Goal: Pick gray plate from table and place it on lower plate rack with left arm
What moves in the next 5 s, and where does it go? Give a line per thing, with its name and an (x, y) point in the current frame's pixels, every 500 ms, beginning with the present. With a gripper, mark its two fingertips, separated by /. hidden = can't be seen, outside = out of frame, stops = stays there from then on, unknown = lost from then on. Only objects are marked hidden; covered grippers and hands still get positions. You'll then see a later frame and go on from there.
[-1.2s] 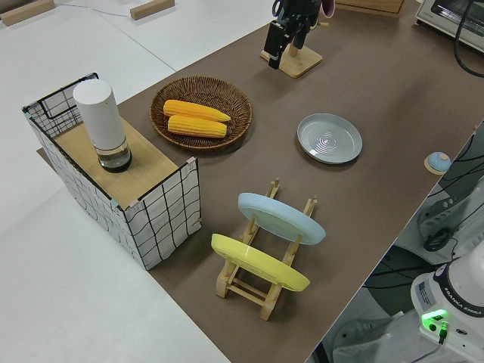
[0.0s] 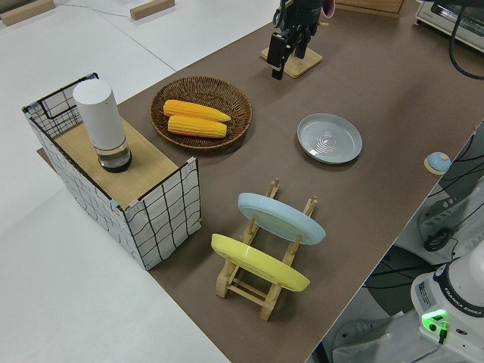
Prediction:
gray plate: (330, 138) (330, 138) (330, 138) (330, 138) (330, 138) (330, 133) (330, 129) (332, 109) (335, 84) (324, 96) (312, 111)
black robot gripper: (277, 78)/(299, 57) (290, 107)/(311, 87) (303, 137)/(322, 117) (313, 159)/(329, 140) (318, 165)/(326, 149) (318, 156)/(323, 145) (318, 148)/(321, 142) (320, 125)/(322, 121) (323, 97)/(324, 93) (314, 99)/(316, 95) (303, 104)/(306, 101)

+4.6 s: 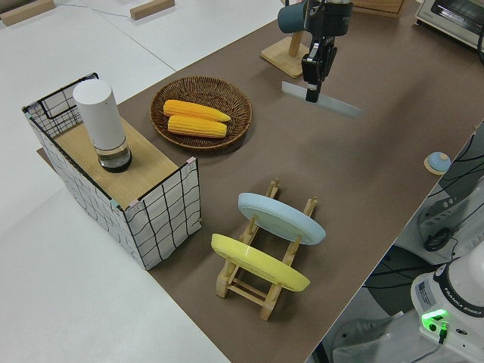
gray plate: (321, 100) (309, 114) (297, 128) (296, 146) (296, 165) (297, 173) (297, 179) (298, 186) stops
black robot gripper: (312, 101)/(314, 97) (301, 105)/(304, 101) (290, 110)/(293, 106) (293, 128)/(296, 124) (298, 148)/(300, 144) (301, 158)/(302, 154) (302, 163)/(305, 157) (302, 161)/(309, 145) (309, 129)/(320, 112) (316, 96)/(331, 78) (308, 76)/(328, 58)

